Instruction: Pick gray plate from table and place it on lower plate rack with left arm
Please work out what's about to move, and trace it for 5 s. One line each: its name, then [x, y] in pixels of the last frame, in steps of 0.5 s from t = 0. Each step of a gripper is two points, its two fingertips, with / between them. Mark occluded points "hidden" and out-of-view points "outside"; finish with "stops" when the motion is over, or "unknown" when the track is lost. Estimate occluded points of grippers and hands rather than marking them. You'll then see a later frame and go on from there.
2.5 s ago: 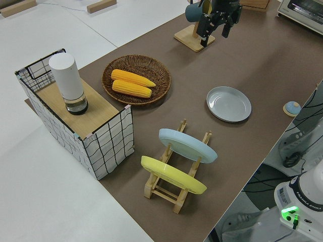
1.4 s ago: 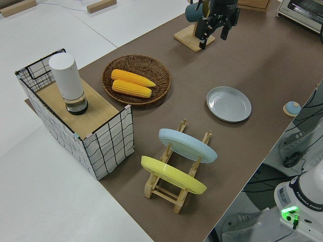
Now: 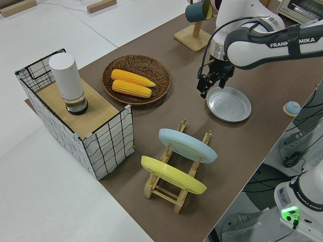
gray plate: [229, 104] [229, 104] [229, 104] [229, 104] [228, 104] [228, 104] [228, 103] [229, 98] [230, 91] [230, 81] [228, 77]
robot gripper: [203, 97]/[221, 88] [203, 105]/[221, 95] [203, 112]/[220, 102] [203, 118]/[219, 108] [206, 115]/[216, 109] [208, 113]/[214, 110] [211, 110]/[213, 109] [214, 103]/[216, 102] [215, 95]/[217, 93] [214, 84]/[216, 82] [214, 78]/[215, 76]

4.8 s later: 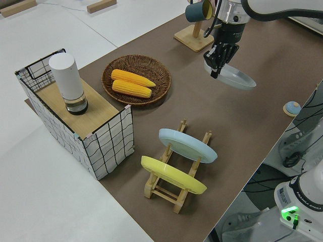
gray plate: [230, 75] [224, 80] [218, 85] [212, 91] [205, 100] [198, 110] [194, 115] [193, 116] [194, 119] stops
robot gripper: [214, 78]/[216, 76] [213, 80]/[215, 78] [212, 82]/[213, 80] [211, 85]/[212, 83] [208, 95]/[209, 93] [205, 105]/[205, 102] [203, 110]/[204, 108] [203, 111]/[203, 109] [203, 112]/[201, 109] [206, 107]/[200, 106] [214, 92]/[207, 92]

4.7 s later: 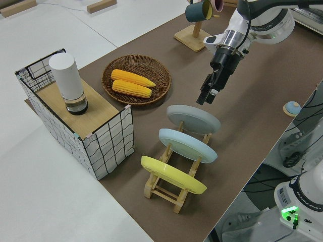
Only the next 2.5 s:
robot gripper: [208, 103]/[199, 104] [218, 83]/[213, 82] [228, 62]/[227, 59] [236, 44]/[241, 38] [241, 31]/[254, 20] [238, 30]/[257, 21]

